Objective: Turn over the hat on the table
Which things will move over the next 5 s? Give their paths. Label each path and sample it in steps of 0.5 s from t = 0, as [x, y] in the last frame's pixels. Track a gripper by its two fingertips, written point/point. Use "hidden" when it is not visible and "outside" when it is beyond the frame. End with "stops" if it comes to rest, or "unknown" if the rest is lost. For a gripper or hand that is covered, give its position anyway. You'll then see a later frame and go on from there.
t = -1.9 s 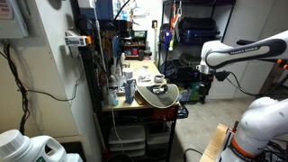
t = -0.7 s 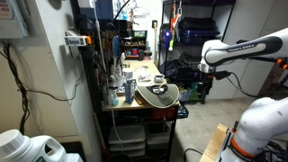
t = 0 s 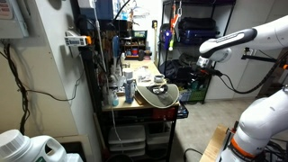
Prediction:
wide-brimmed khaki hat: [158, 95] [158, 95] [158, 95] [158, 95] [158, 95] [158, 95] [158, 95] [158, 95] [158, 95] [159, 93] [162, 88]
gripper: [197, 90]/[189, 89] [192, 90]/[185, 88] [190, 89]/[183, 86] [184, 89]/[179, 84] [182, 90]/[178, 83] [178, 90]/[175, 83] [173, 90]/[171, 83] [171, 89]/[170, 84] [170, 86]/[170, 85] [170, 82]/[170, 81] [172, 76]/[172, 76]

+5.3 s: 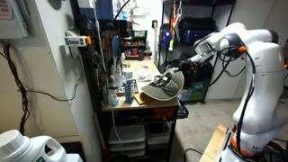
wide-brimmed khaki hat: [164, 86] [168, 84] [172, 82] [176, 81] [176, 77] [175, 70] [172, 64] [168, 65] [161, 68] [155, 73] [150, 75]
gripper: [174, 73]/[174, 73] [178, 71]/[178, 70] [180, 68]/[180, 68] [181, 69]/[181, 68] [179, 66]/[179, 66] [178, 60]/[178, 61] [176, 56]/[176, 57] [172, 56]/[172, 57] [166, 62]/[166, 62] [164, 68]/[164, 69] [161, 73]/[161, 73]

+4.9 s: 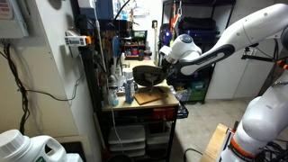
wide-brimmed khaki hat: [150, 75] [150, 76] [149, 78] [150, 78] [151, 79] [152, 81] [152, 81] [152, 83] [152, 83] [153, 82] [151, 80]
gripper: [161, 71]/[161, 72] [161, 75]/[161, 75] [159, 75]/[161, 79] [159, 73]/[163, 82] [161, 75]/[165, 83] [164, 79]/[168, 86] [165, 79]/[169, 86] [165, 82]/[168, 88] [164, 85]/[166, 89] [163, 82]/[164, 85] [162, 76]/[162, 79]

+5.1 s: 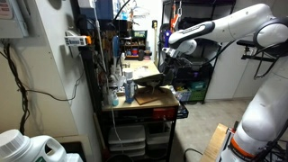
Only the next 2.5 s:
wide-brimmed khaki hat: [151, 80] [153, 80] [154, 79] [155, 87] [156, 93] [156, 93]
gripper: [162, 75]/[162, 78] [163, 70]/[164, 75] [163, 68]/[164, 73] [164, 66]/[165, 72] [164, 68]/[165, 74] [167, 67]/[168, 72]

